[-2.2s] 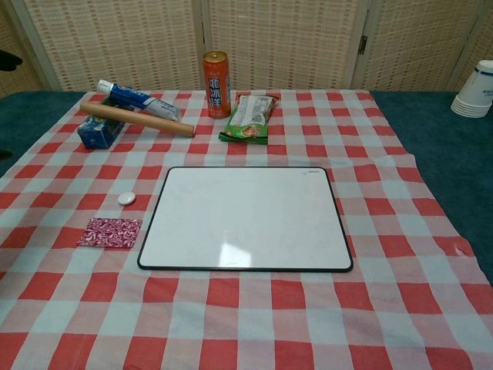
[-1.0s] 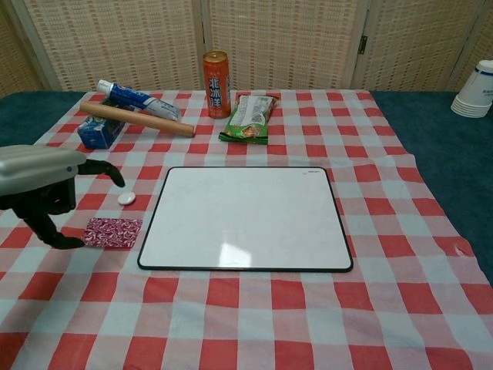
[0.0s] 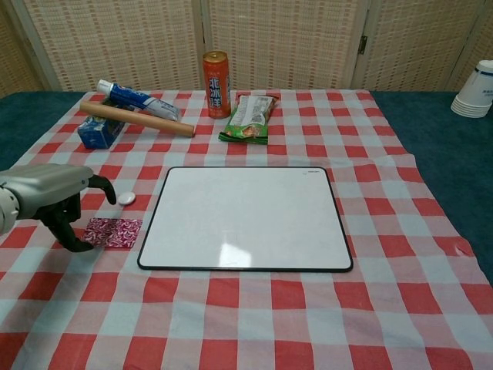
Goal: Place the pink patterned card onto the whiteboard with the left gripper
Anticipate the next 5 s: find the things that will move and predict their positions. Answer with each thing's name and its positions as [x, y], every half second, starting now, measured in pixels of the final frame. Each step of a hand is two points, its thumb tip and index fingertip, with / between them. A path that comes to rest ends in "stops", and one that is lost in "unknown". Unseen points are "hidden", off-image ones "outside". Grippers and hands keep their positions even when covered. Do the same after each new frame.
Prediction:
pink patterned card: [111, 233] [111, 233] [111, 233] [109, 235] [116, 215] [155, 190] [221, 183] [245, 199] [250, 210] stops
left robot hand: [92, 247]/[113, 203] [95, 250]/[115, 210] [97, 254]/[116, 216] [99, 251]/[113, 220] [103, 231]/[117, 201] [141, 205]/[155, 176] [209, 197]/[219, 169] [235, 207]/[245, 169] [226, 200]/[239, 142] [147, 203]/[159, 170] [127, 205]/[137, 181]

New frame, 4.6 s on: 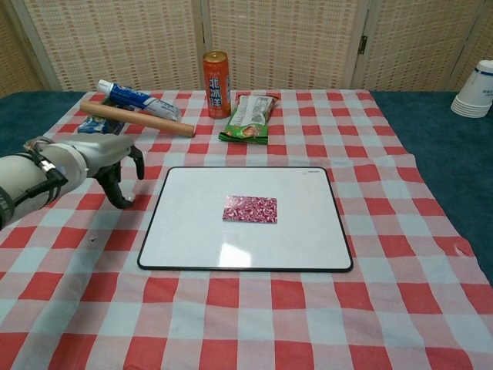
round white magnet: [126, 198] [126, 198] [126, 198] [126, 198] [126, 198] [125, 199] [126, 193] [171, 166] [219, 175] [256, 188] [268, 191]
left robot hand: [129, 204]/[141, 178] [127, 205]/[135, 182] [125, 205]/[131, 186] [126, 207]/[131, 189] [127, 208]/[132, 191] [125, 207]/[129, 192] [127, 202]/[130, 187] [173, 175]/[176, 158] [220, 185]/[222, 168] [258, 199]/[260, 181] [269, 202]/[271, 184]

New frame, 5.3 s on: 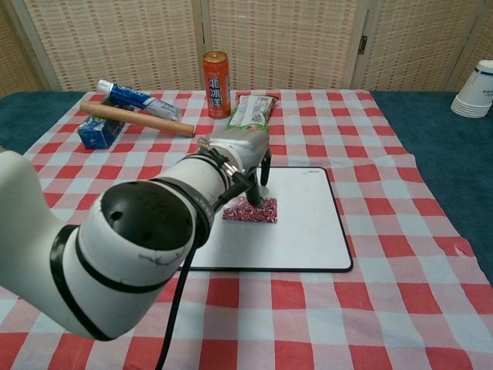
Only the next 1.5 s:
round white magnet: [260, 192] [258, 204] stops
left robot hand: [261, 203]/[263, 185] [258, 208]/[267, 169] [206, 140]/[214, 103] [63, 107]/[68, 56]

